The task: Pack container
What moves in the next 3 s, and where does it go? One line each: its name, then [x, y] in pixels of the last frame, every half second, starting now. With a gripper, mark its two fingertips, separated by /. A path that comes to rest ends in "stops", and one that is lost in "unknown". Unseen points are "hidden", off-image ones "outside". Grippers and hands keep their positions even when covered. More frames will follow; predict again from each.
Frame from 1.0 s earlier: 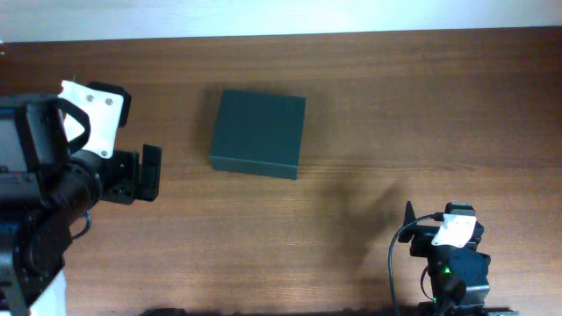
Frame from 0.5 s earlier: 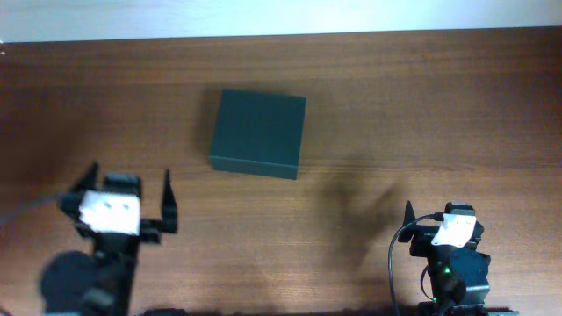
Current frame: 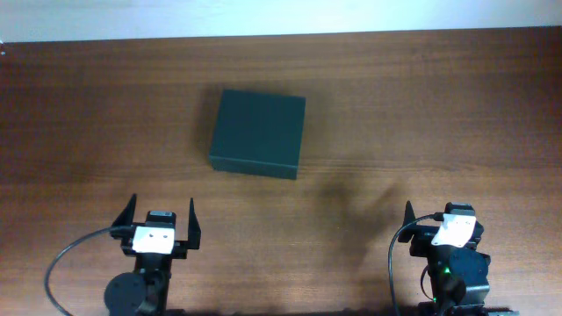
robot's left gripper: [137, 195]/[190, 198] [149, 196]/[198, 200] stops

